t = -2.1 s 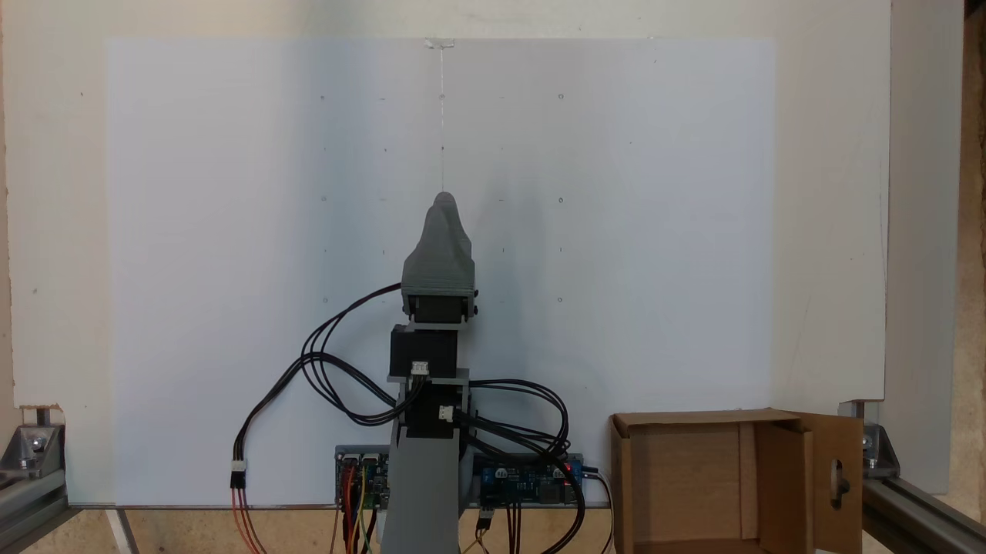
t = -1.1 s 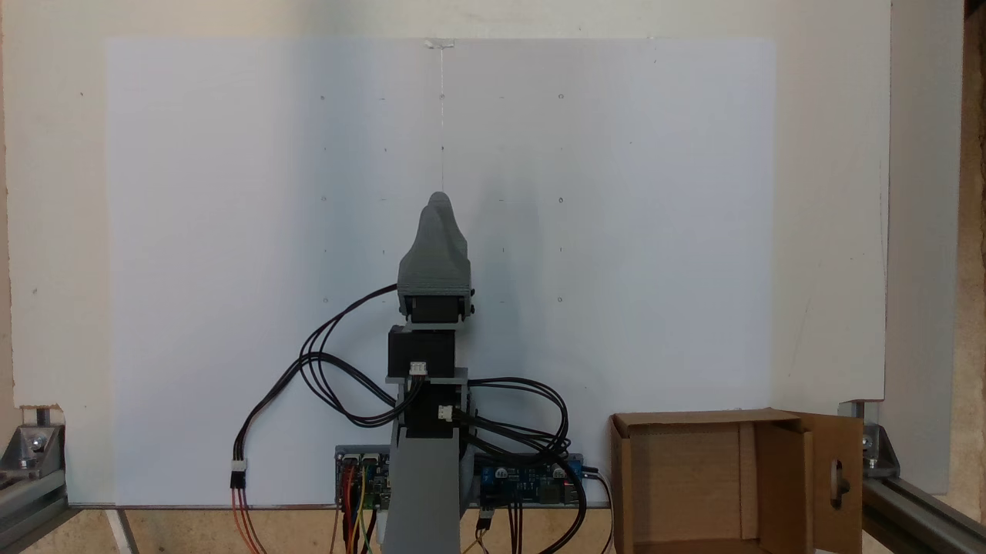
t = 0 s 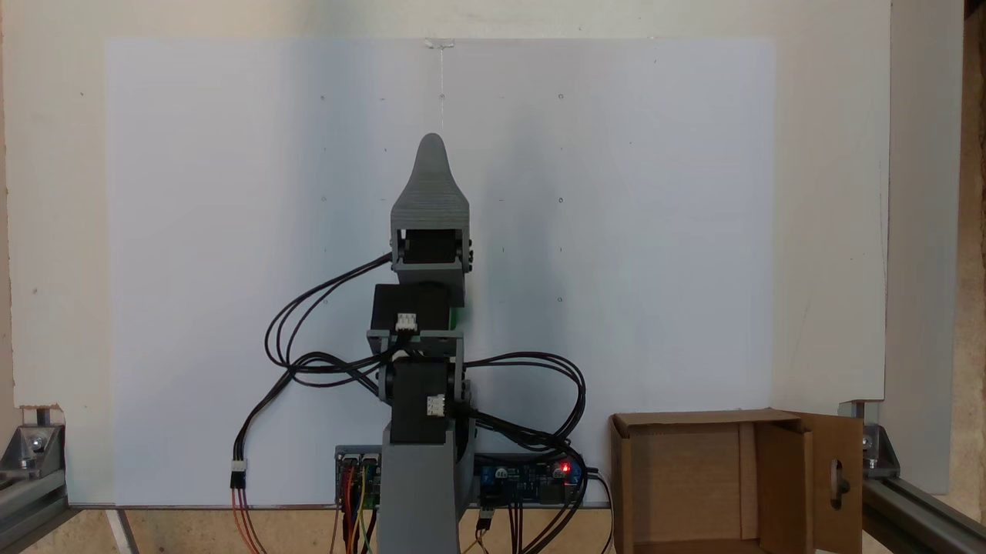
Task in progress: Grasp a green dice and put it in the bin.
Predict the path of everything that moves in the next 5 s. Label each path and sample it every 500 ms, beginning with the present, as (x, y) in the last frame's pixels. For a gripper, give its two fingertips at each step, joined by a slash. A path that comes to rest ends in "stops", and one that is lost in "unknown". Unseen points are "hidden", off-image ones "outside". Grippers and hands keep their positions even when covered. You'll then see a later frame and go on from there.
gray robot gripper: (431, 135)/(436, 160) (433, 217)/(437, 246) (437, 248)/(439, 287) (440, 267)/(441, 316) (442, 270)/(442, 327) (440, 273)/(441, 334) (441, 267)/(441, 333) (441, 260)/(441, 328) (441, 259)/(441, 327) (441, 255)/(441, 323) (443, 266)/(441, 325)

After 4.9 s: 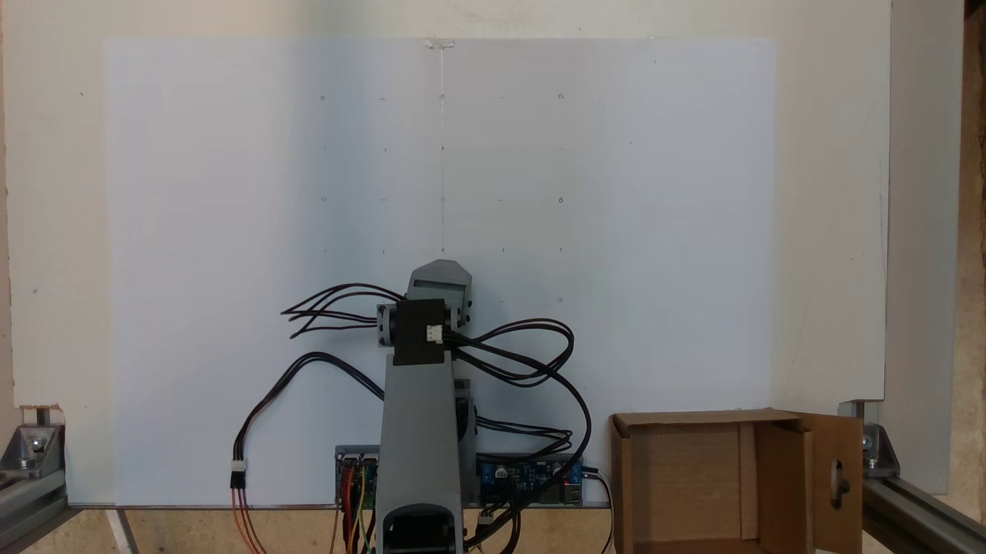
green dice: hidden hidden hidden hidden (747, 429) (737, 471) (707, 454) (683, 451) stops
gray robot gripper: (444, 262)/(441, 325) (442, 283)/(441, 326) (434, 265)/(431, 311) (532, 242)/(516, 288) (699, 368)/(660, 379) (768, 482)/(716, 473) (762, 512)/(696, 498) (805, 459)/(739, 459) (641, 143)/(622, 178) (400, 117)/(407, 143) (436, 142)/(439, 156)

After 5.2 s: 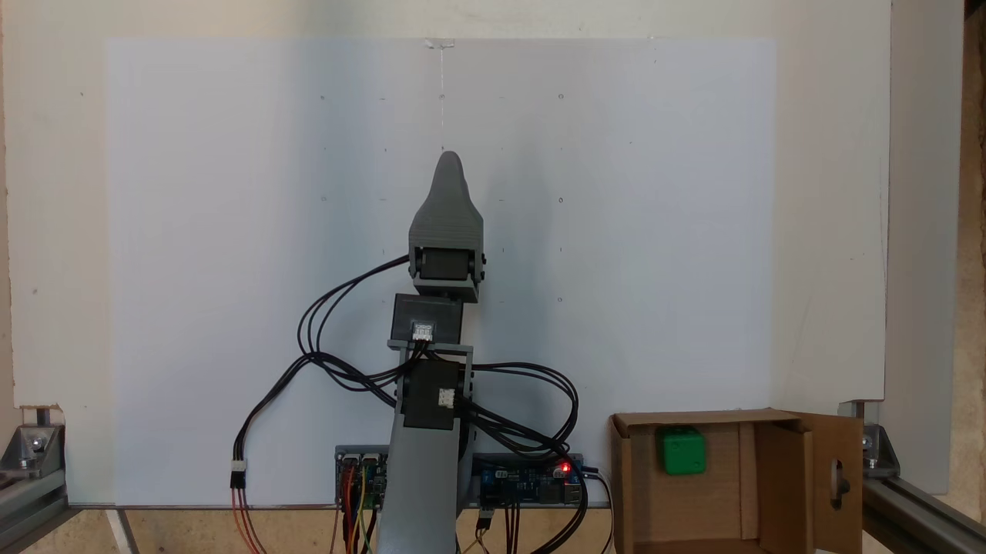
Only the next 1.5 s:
gray robot gripper: (450, 152)/(451, 162) (447, 193)/(459, 187) (435, 217)/(450, 194) (424, 225)/(439, 194)

